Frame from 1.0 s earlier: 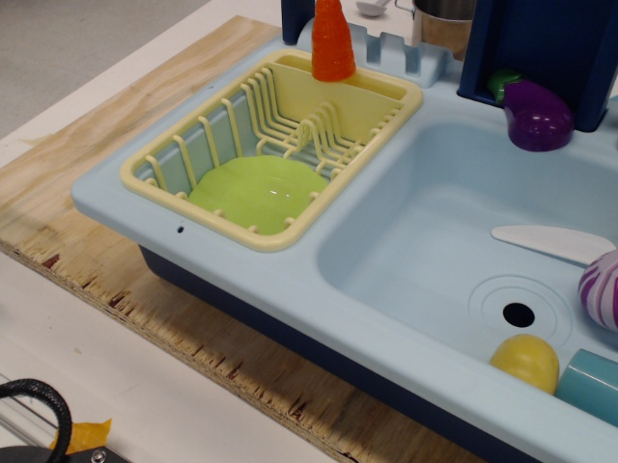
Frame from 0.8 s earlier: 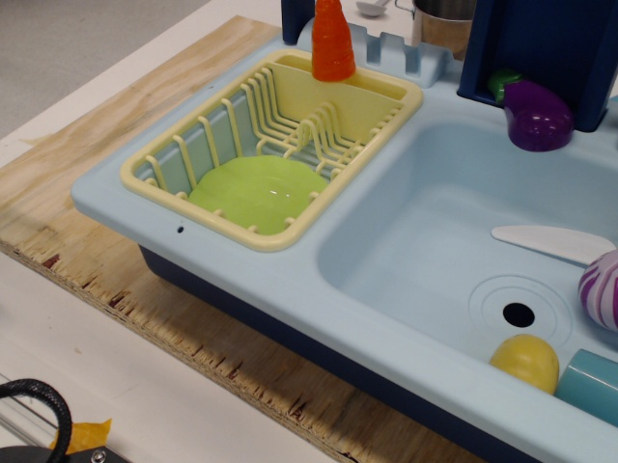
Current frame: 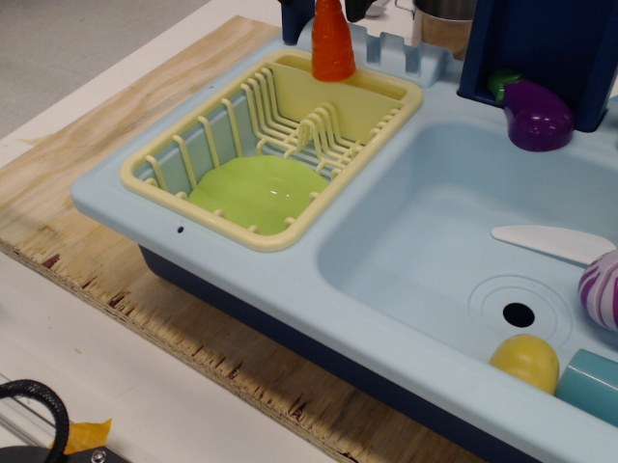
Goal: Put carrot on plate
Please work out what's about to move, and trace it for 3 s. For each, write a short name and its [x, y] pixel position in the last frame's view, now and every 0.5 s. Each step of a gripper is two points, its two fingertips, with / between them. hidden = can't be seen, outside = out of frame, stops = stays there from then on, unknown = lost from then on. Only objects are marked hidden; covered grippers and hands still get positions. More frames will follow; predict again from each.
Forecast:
orange toy carrot: [332, 42] [331, 41] [328, 40] [324, 44] [296, 58] [274, 131] [268, 147]
black robot gripper: [287, 4]/[353, 21] [297, 13]/[349, 26] [305, 21]/[335, 28] [301, 25]/[333, 32] [274, 37]/[314, 43] [247, 115]/[285, 120] [240, 132]/[278, 137]

